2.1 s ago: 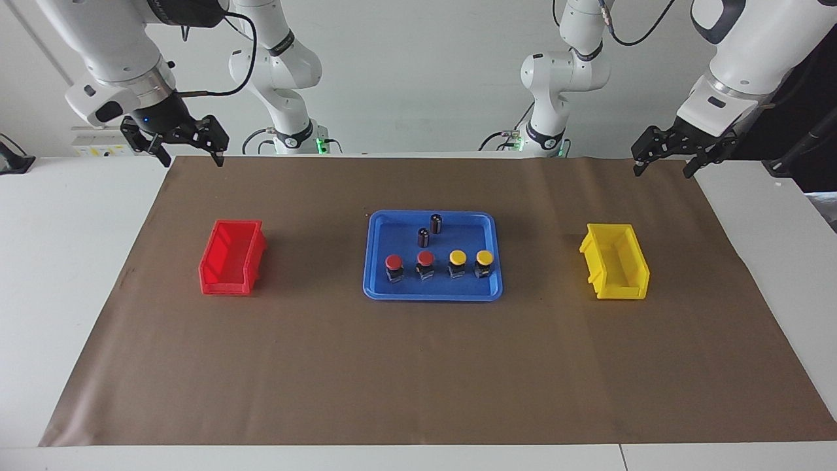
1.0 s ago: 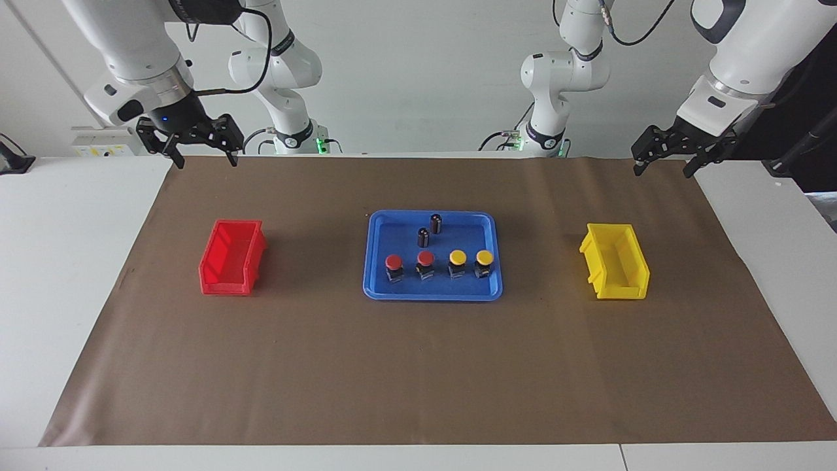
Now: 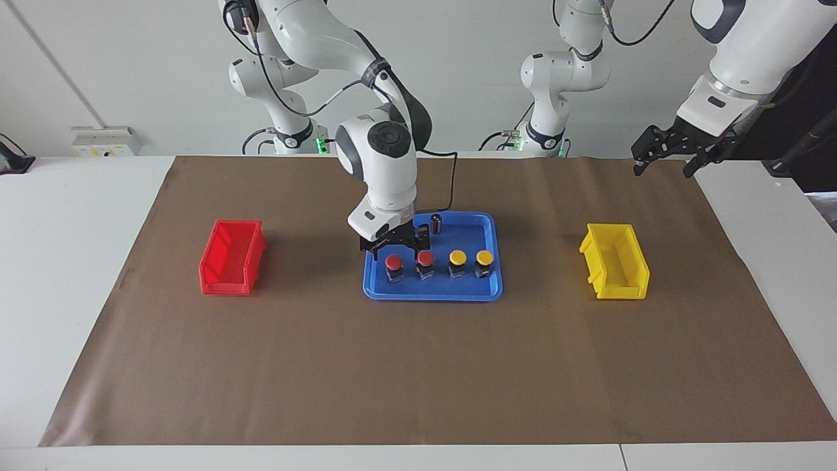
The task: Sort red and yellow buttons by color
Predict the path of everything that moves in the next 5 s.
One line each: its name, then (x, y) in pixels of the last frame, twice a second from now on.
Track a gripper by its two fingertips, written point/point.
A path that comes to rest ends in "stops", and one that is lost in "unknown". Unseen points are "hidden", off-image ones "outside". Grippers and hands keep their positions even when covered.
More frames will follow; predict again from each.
red push button: (394, 268) (394, 268) (358, 257) (272, 235) (223, 233) (231, 244) stops
yellow push button: (484, 263) (484, 263) (484, 263) (484, 263) (484, 263) (484, 263) (486, 264) (523, 245) (610, 240) (620, 245) (612, 244)
robot's left gripper: (640, 172)/(687, 173) (640, 172)/(687, 173) (628, 178)/(674, 181) (488, 228)/(524, 228) (478, 256)/(504, 255) (475, 257)/(500, 257) (478, 262)/(495, 261) (509, 245)/(526, 244) (623, 231)/(640, 235) (616, 241)/(632, 244) (608, 242)/(623, 245)
robot's right gripper: (377, 259)/(414, 259) (381, 264)/(408, 264) (380, 260)/(396, 260) (236, 226)/(255, 223) (212, 231)/(229, 228) (222, 243)/(238, 240) (209, 242)/(245, 235) (234, 236)/(276, 228) (390, 231)/(430, 230) (410, 256)/(441, 255) (411, 262)/(436, 261)

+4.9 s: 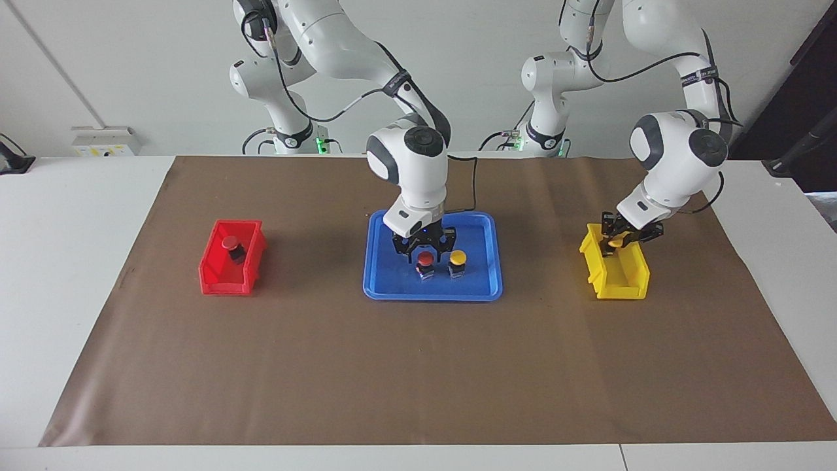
red push button: (425, 264) (417, 262) (296, 238) (212, 253) (223, 258) (229, 263) stops
yellow push button: (456, 263) (456, 263) (456, 263) (456, 263) (456, 263) (456, 263) (457, 265) (475, 265) (591, 259) (621, 264) (621, 270)
robot's left gripper: (607, 242)/(623, 245) (606, 242)/(629, 247) (607, 230)/(640, 236) (569, 206)/(613, 207) (458, 254)/(496, 252) (446, 258)/(481, 257) (443, 259)/(469, 258) (465, 261)/(481, 259) (588, 251)/(606, 252) (618, 257)/(634, 259) (617, 265)/(633, 266)
robot's right gripper: (411, 261)/(438, 260) (409, 262)/(425, 262) (287, 236)/(306, 234) (199, 254)/(218, 249) (211, 259)/(229, 254) (219, 266)/(236, 261) (210, 262)/(242, 253) (166, 205)/(214, 198) (144, 159)/(195, 159) (135, 162)/(184, 163) (139, 162)/(189, 163)

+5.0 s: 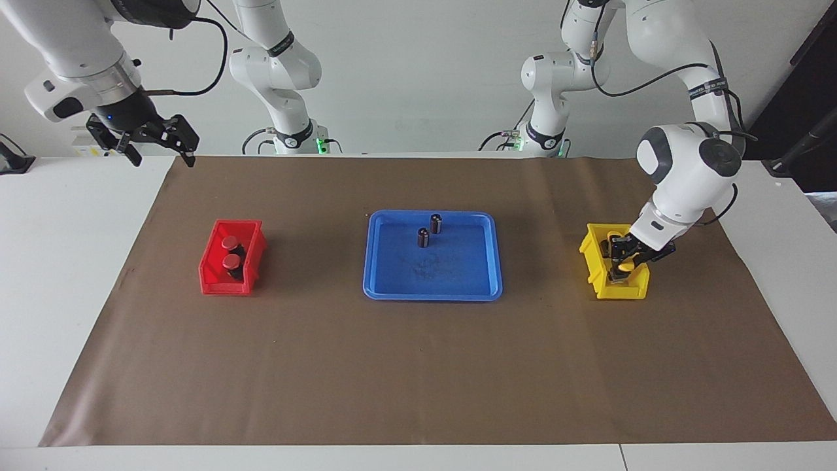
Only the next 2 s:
robot's left gripper: (617, 266)/(633, 266) (616, 272)/(632, 273) (615, 273)/(635, 274) (627, 267)/(655, 268) (630, 227)/(675, 233)

